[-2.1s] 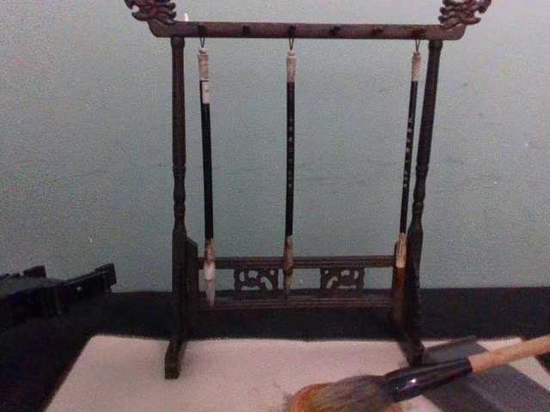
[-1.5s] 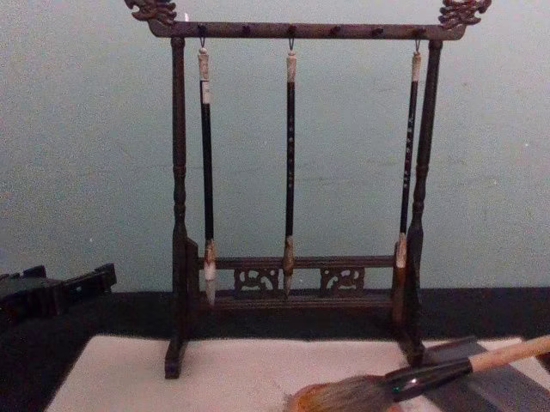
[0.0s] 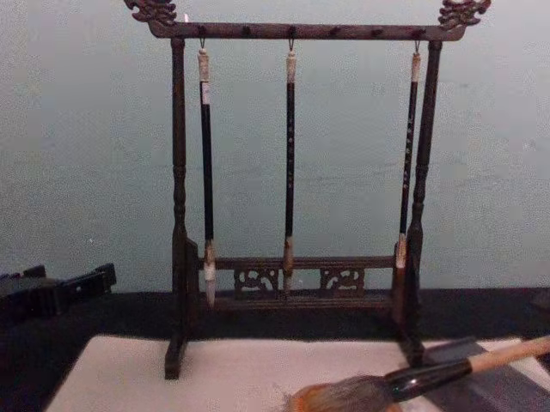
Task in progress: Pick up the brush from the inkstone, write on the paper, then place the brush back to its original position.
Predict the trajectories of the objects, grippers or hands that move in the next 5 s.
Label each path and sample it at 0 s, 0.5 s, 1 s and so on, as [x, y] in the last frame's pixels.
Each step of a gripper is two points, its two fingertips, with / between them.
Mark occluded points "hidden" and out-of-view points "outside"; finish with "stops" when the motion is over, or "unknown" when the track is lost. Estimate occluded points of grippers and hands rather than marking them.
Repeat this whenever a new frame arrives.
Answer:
large calligraphy brush with wooden handle: [434, 376] [434, 376] [434, 376] [434, 376] [434, 376] [434, 376] [434, 378] [434, 376] [428, 349] [408, 322] [382, 330]
right gripper: [535, 300]/[548, 330] [529, 298]/[548, 330] [528, 298]/[548, 330] [527, 298]/[548, 330] [528, 302]/[548, 331] [530, 311]/[548, 334] [533, 317]/[547, 335] [534, 315]/[545, 331] [530, 278]/[538, 295] [509, 233]/[515, 250] [461, 225]/[466, 241]

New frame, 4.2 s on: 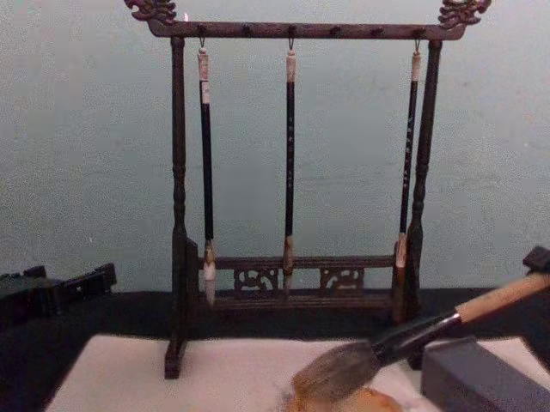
large calligraphy brush with wooden handle: [425, 332] [397, 316] [372, 339] [338, 365] [314, 390] [342, 398] [395, 387] [413, 381] [384, 394] [354, 408] [403, 407]
right gripper: [528, 257]/[535, 275] [496, 216]/[502, 234] [437, 231]/[442, 246] [382, 249]/[388, 261] [353, 273]/[360, 284] [380, 290]/[386, 300] [442, 280]/[447, 290] [463, 272]/[468, 282] [427, 287]/[432, 298] [390, 303]/[396, 314] [455, 301]/[461, 313]

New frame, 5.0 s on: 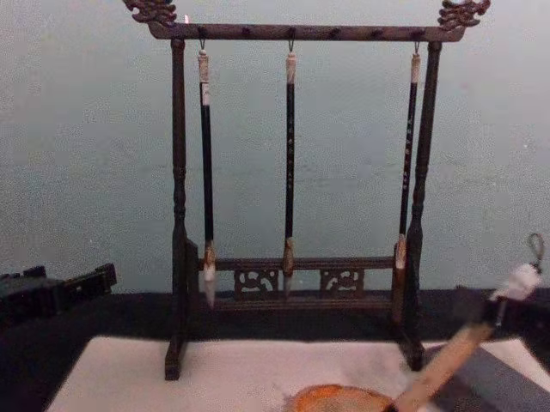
large calligraphy brush with wooden handle: [403, 407] [443, 378] [371, 338] [361, 391] [381, 410] [414, 410] [434, 404] [441, 373] [435, 348] [429, 322] [427, 306]
right gripper: [455, 301]/[461, 313] [510, 266]/[517, 283] [443, 214]/[452, 232] [404, 296]/[411, 309] [422, 327]/[428, 339] [466, 318]/[471, 331] [497, 297]/[504, 313] [510, 263]/[517, 280] [509, 242]/[517, 259] [509, 220]/[516, 238] [509, 209]/[517, 227]

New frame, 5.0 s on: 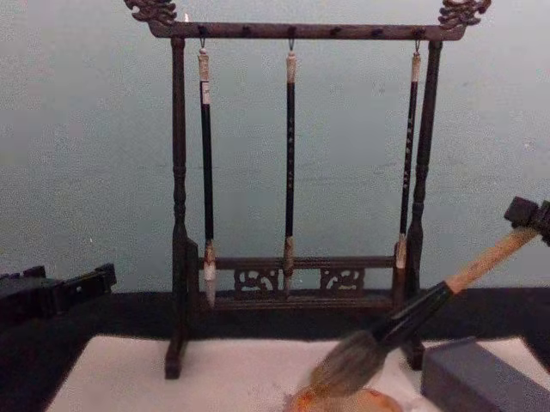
large calligraphy brush with wooden handle: [427, 306] [432, 323] [438, 336] [444, 343] [446, 347] [445, 348] [447, 350] [454, 356] [457, 362] [445, 382] [442, 386]
right gripper: [509, 209]/[517, 227] [514, 237]/[522, 254] [522, 252]/[530, 270] [529, 259]/[536, 277] [531, 264]/[538, 282] [529, 264]/[538, 284] [525, 260]/[542, 288] [525, 258]/[548, 298] [532, 271]/[548, 314] outside outside

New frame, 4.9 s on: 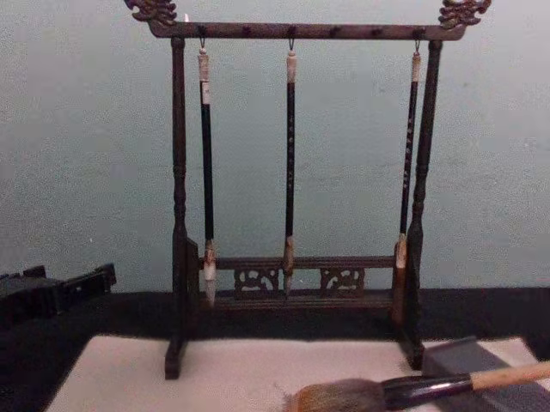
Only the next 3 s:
right gripper: outside outside outside outside [492, 312]/[525, 288] [473, 336]/[523, 299] [457, 358]/[520, 310]

